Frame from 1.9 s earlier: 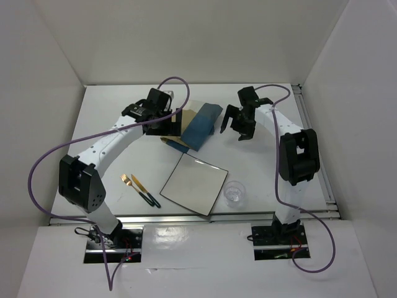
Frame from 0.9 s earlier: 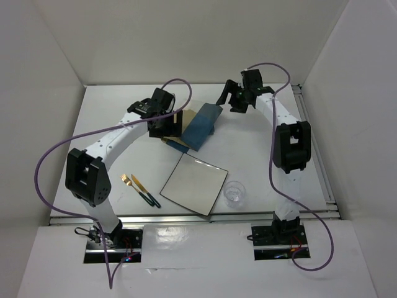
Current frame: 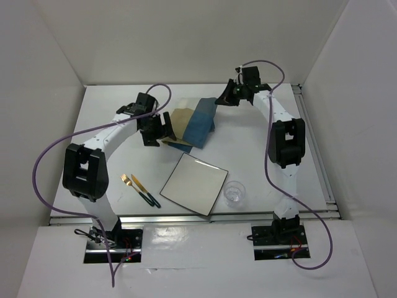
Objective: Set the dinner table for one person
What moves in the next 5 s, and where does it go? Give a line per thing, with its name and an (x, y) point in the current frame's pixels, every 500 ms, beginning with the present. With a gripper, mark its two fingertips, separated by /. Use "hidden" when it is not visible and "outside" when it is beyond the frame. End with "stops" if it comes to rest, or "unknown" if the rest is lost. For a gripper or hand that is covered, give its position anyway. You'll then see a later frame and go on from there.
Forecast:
blue and tan striped placemat: (192, 124) (193, 122) (193, 122) (193, 122) (193, 122) (193, 120) (193, 113) (190, 79) (206, 108) (203, 121) (202, 122)
robot's left gripper: (159, 145)/(175, 139) (165, 145)/(176, 133) (168, 150)/(174, 137) (170, 144)/(174, 128) (171, 141)/(175, 125) (169, 129)/(172, 118) (167, 105)/(167, 105) (157, 59)/(157, 59) (175, 115)/(175, 115) (150, 97)/(158, 86) (145, 135)/(151, 130)
robot's right gripper: (216, 103)/(216, 103) (215, 100)/(215, 100) (215, 100)/(215, 100) (215, 101)/(215, 101) (216, 102)/(216, 102) (217, 102)/(217, 102) (218, 98)/(218, 98) (228, 68)/(228, 68) (233, 93)/(233, 93) (200, 145)/(215, 142) (248, 128)/(250, 130)

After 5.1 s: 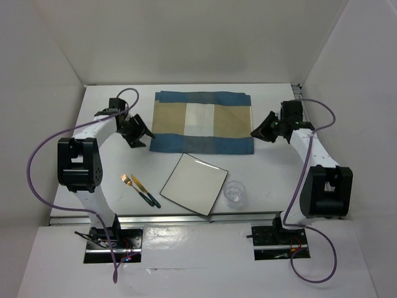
blue and tan striped placemat: (202, 122) (202, 122) (202, 122) (196, 124) (195, 128) stops
clear drinking glass: (234, 193) (234, 193) (234, 193) (234, 193) (234, 193) (234, 193) (234, 193) (233, 178) (231, 144) (226, 108) (228, 105)
robot's left gripper: (144, 145)/(153, 136) (149, 154)/(157, 146) (152, 148)/(152, 148) (147, 153)/(147, 153) (145, 159)/(145, 159) (134, 165)/(150, 154) (125, 138)/(141, 127) (124, 135)/(140, 124) (125, 135)/(140, 126) (128, 131)/(145, 121) (132, 131)/(148, 121)
robot's right gripper: (251, 133)/(252, 135) (245, 144)/(253, 155) (244, 147)/(249, 154) (242, 151)/(242, 151) (242, 157)/(242, 157) (239, 147)/(254, 159) (242, 162)/(257, 174) (236, 189)/(248, 196) (248, 188)/(248, 188) (237, 114)/(237, 114) (237, 94)/(237, 94)

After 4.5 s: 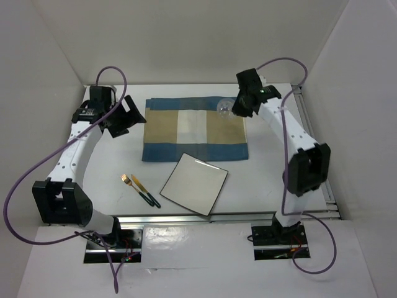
clear drinking glass: (226, 108) (228, 105) (230, 102) stops
robot's left gripper: (128, 131)/(145, 121) (132, 131)/(148, 121) (131, 133)/(148, 124) (131, 136)/(148, 127) (128, 138)/(146, 129) (139, 153)/(156, 148) (144, 168)/(162, 164) (142, 164)/(162, 161) stops
robot's right gripper: (237, 114)/(237, 114) (237, 94)/(237, 94) (238, 100)/(238, 100) (239, 104)/(239, 104) (229, 100)/(244, 108) (234, 87)/(251, 95) (227, 173)/(241, 178) (220, 173)/(232, 177) (217, 175)/(225, 177) (218, 175)/(223, 176) (220, 175)/(222, 176)

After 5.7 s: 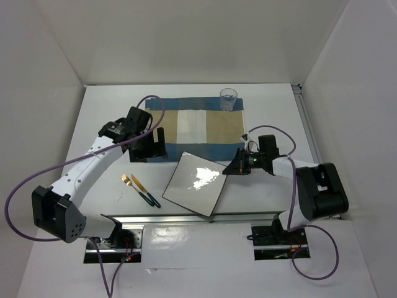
white square plate: (195, 184) (200, 175) (198, 165) (199, 147) (200, 134) (198, 125) (196, 119) stops
robot's left gripper: (146, 160)/(167, 157) (147, 156)/(167, 152) (148, 151)/(168, 147) (147, 150)/(168, 146) (145, 151)/(166, 148) (143, 151)/(163, 148) (142, 152)/(163, 148) (142, 153)/(162, 150) (141, 154)/(162, 151) stops
robot's right gripper: (224, 172)/(224, 172) (226, 162)/(226, 162) (225, 159)/(225, 159) (229, 143)/(230, 144) (224, 141)/(224, 142) (221, 128)/(221, 129) (217, 126)/(217, 127) (215, 125)/(215, 126) (214, 126)/(214, 127) stops

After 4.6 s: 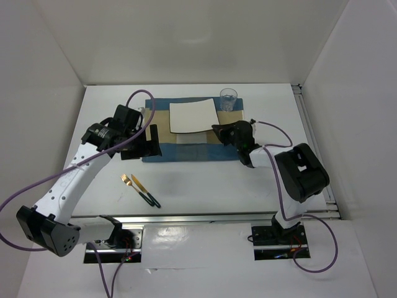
white square plate: (194, 117) (194, 119) (195, 120) (196, 122) (197, 123) (196, 123) stops
robot's left gripper: (140, 156)/(161, 154) (140, 157)/(161, 154) (140, 157)/(161, 154) (140, 157)/(161, 155) (140, 157)/(161, 155) (140, 157)/(161, 155) (140, 157)/(161, 155) (140, 158)/(161, 156) (137, 161)/(158, 156) (125, 192)/(142, 180) (133, 200)/(145, 188)
robot's right gripper: (213, 126)/(213, 127) (213, 129)/(213, 129) (213, 129)/(214, 130) (214, 131)/(215, 132) (215, 132)/(215, 133) (214, 132)/(215, 135) (214, 128)/(215, 138) (213, 127)/(216, 144) (215, 125)/(224, 141) (223, 138)/(229, 143) (221, 148)/(228, 151)

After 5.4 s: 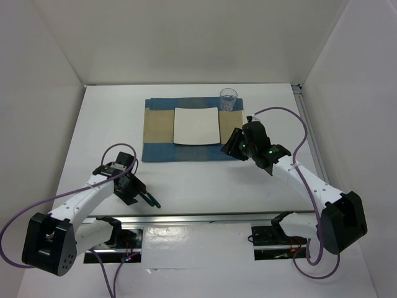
gold fork with green handle: (137, 190) (138, 190) (137, 191) (135, 191) (137, 169) (149, 145) (162, 133) (163, 132) stops
robot's left gripper: (136, 201)/(144, 192) (138, 201)/(144, 195) (140, 201)/(146, 194) (141, 200)/(144, 197) (135, 184)/(139, 181) (152, 145)/(155, 144) (159, 141)/(162, 141) (159, 139)/(163, 139) (159, 137)/(165, 137) (157, 136)/(167, 136) (144, 120)/(156, 117)
robot's right gripper: (222, 149)/(229, 152) (221, 150)/(228, 153) (221, 152)/(228, 154) (221, 152)/(228, 154) (221, 152)/(228, 154) (225, 147)/(232, 150) (235, 146)/(242, 149) (237, 146)/(244, 150) (237, 146)/(244, 150) (237, 146)/(245, 150) (197, 149)/(217, 147)

